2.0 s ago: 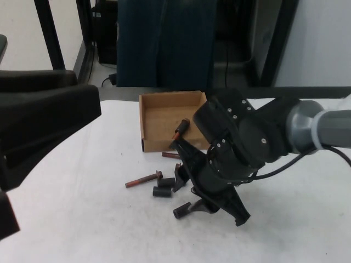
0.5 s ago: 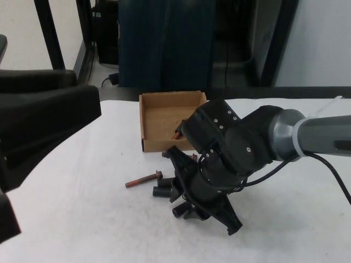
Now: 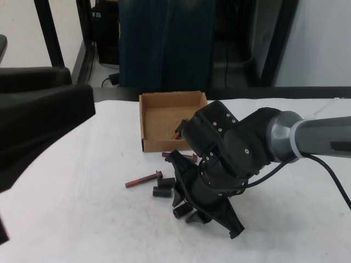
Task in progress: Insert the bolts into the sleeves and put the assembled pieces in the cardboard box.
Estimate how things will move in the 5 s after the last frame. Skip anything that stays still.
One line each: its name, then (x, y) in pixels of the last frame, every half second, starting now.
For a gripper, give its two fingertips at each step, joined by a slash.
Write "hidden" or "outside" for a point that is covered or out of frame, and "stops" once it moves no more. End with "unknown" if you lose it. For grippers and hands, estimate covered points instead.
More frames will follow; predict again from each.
robot's left gripper: (63, 81)/(84, 99) (58, 78)/(79, 96) (49, 118)/(72, 132) (80, 143)/(102, 155) (122, 195)/(138, 208) (116, 160)/(124, 174) (132, 175)/(136, 186) (149, 170)/(153, 180) (150, 168)/(154, 179) (150, 171)/(154, 182) (152, 171)/(155, 182)
robot's right gripper: (178, 204)/(192, 220) (180, 207)/(189, 216) (150, 166)/(157, 176) (142, 78)/(144, 89) outside/(246, 0) outside outside outside stops

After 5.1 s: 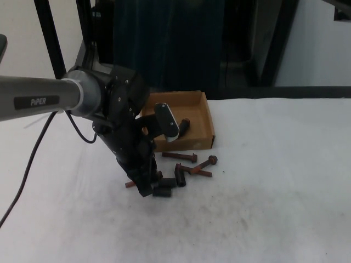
rusty bolt: (144, 180) (144, 180) (144, 179) (140, 159) (145, 124) (168, 101) (179, 78) (163, 74) (141, 76) (127, 79) (146, 89)
robot's left gripper: (151, 171)/(155, 182) (152, 174)/(155, 185) (153, 178)/(154, 182) (148, 170)/(150, 174) (149, 112)/(153, 115) (175, 90)/(179, 91) (193, 54)/(193, 56) (148, 99)/(145, 103) (130, 76)/(127, 81) (133, 55)/(130, 61) (170, 66)/(165, 74)
robot's right gripper: outside outside outside outside outside outside outside outside (225, 51)/(217, 47) (165, 160)/(162, 148) (165, 170)/(167, 157)

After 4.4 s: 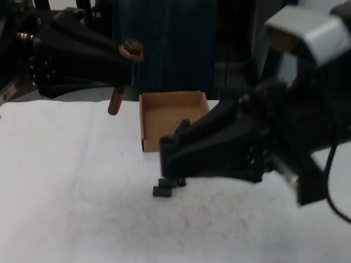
black sleeve: (169, 155) (169, 159) (168, 164) (179, 162) (206, 151) (211, 148) (208, 140) (199, 140) (188, 145) (183, 136) (184, 126)
rusty bolt: (123, 77) (143, 87) (162, 96) (182, 83) (205, 37) hidden (193, 34) (190, 56) (188, 64) (186, 67) (195, 70)
robot's left gripper: (133, 56)/(130, 62) (158, 62)/(154, 69) (183, 79)/(180, 85) (188, 88)/(186, 88) (211, 37)/(213, 36) outside (192, 15)/(195, 15) (191, 41)/(195, 41) (189, 49)/(192, 48) (187, 55)/(191, 54) (202, 56)/(206, 58)
robot's right gripper: (179, 136)/(175, 125) (163, 167)/(165, 154) (165, 168)/(168, 155) (166, 175)/(167, 162) (208, 146)/(206, 134) (210, 150)/(208, 138) (208, 142)/(208, 130) (199, 138)/(200, 127) (188, 139)/(191, 127) (182, 140)/(185, 130) (181, 129)/(185, 121)

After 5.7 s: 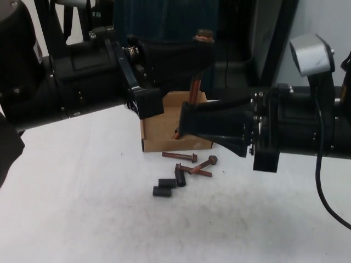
black sleeve: (188, 118) (187, 112) (188, 112) (188, 112) (190, 111) (195, 105) (200, 93) (205, 81) (204, 90) (201, 101) (199, 111)
rusty bolt: (199, 68) (196, 65) (194, 83) (192, 97) (191, 106) (196, 107) (200, 97) (205, 87) (204, 96) (202, 106) (200, 115)
robot's left gripper: (201, 52)/(205, 55) (197, 50)/(202, 53) (200, 68)/(204, 70) (199, 79)/(206, 83) (194, 76)/(213, 87) (174, 20)/(193, 27) (137, 97)/(146, 96) (127, 115)/(137, 112) (135, 137)/(145, 133) (153, 165)/(164, 163) (154, 166)/(165, 163)
robot's right gripper: (185, 118)/(189, 111) (185, 112)/(189, 106) (186, 112)/(189, 106) (186, 112)/(189, 106) (186, 113)/(189, 106) (205, 98)/(209, 93) (227, 86)/(235, 86) (206, 79)/(214, 81) (194, 98)/(202, 100) (200, 97)/(209, 97) (198, 118)/(207, 117)

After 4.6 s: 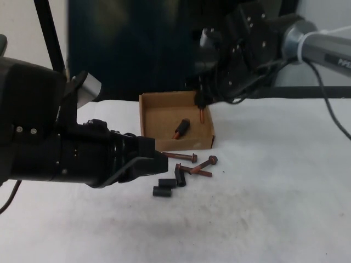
black sleeve: (201, 102) (199, 112) (197, 119) (196, 121) stops
rusty bolt: (201, 107) (199, 116) (197, 123) (197, 125) stops
rusty bolt with black sleeve: (181, 129) (181, 129) (181, 130) (178, 129) stops
robot's left gripper: (153, 166)/(164, 163) (154, 166)/(165, 163) (154, 166)/(165, 163) (154, 166)/(165, 163) (154, 166)/(165, 164) (153, 165)/(164, 164) (130, 141)/(141, 140) (104, 155)/(116, 155) (97, 152)/(109, 151) (102, 135)/(115, 135) (103, 134)/(116, 134)
robot's right gripper: (199, 99)/(209, 99) (198, 117)/(207, 117) (196, 120)/(205, 119) (190, 120)/(205, 120) (183, 88)/(194, 89) (207, 73)/(207, 73) (207, 132)/(207, 132) (203, 152)/(204, 153) (215, 162)/(224, 169) (209, 162)/(216, 170) (205, 162)/(210, 169)

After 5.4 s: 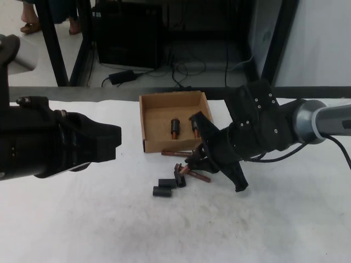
rusty bolt: (191, 164) (227, 117) (263, 113) (293, 110) (295, 113) (296, 113) (296, 112) (297, 111) (298, 110) (299, 106) (296, 98)
black sleeve: (180, 178) (180, 178) (180, 178) (180, 178) (181, 178) (181, 177) (183, 177) (184, 176) (184, 177) (184, 176) (180, 150)
black sleeve: (167, 183) (167, 183) (167, 183) (167, 183) (167, 183) (167, 182) (164, 178) (161, 175) stops
robot's left gripper: (103, 134)/(116, 135) (111, 189)/(122, 191) (145, 181)/(156, 180) (168, 184)/(178, 179) (186, 174)/(196, 170) (178, 180)/(188, 177) (177, 176)/(187, 173) (178, 178)/(189, 176) (180, 181)/(190, 179) (182, 189)/(193, 188) (175, 170)/(187, 169)
robot's right gripper: (192, 163)/(195, 168) (216, 118)/(220, 122) (269, 99)/(275, 103) (288, 100)/(294, 103) (289, 101)/(295, 104) (289, 101)/(295, 104) (289, 101)/(295, 104) (291, 98)/(298, 101) stops

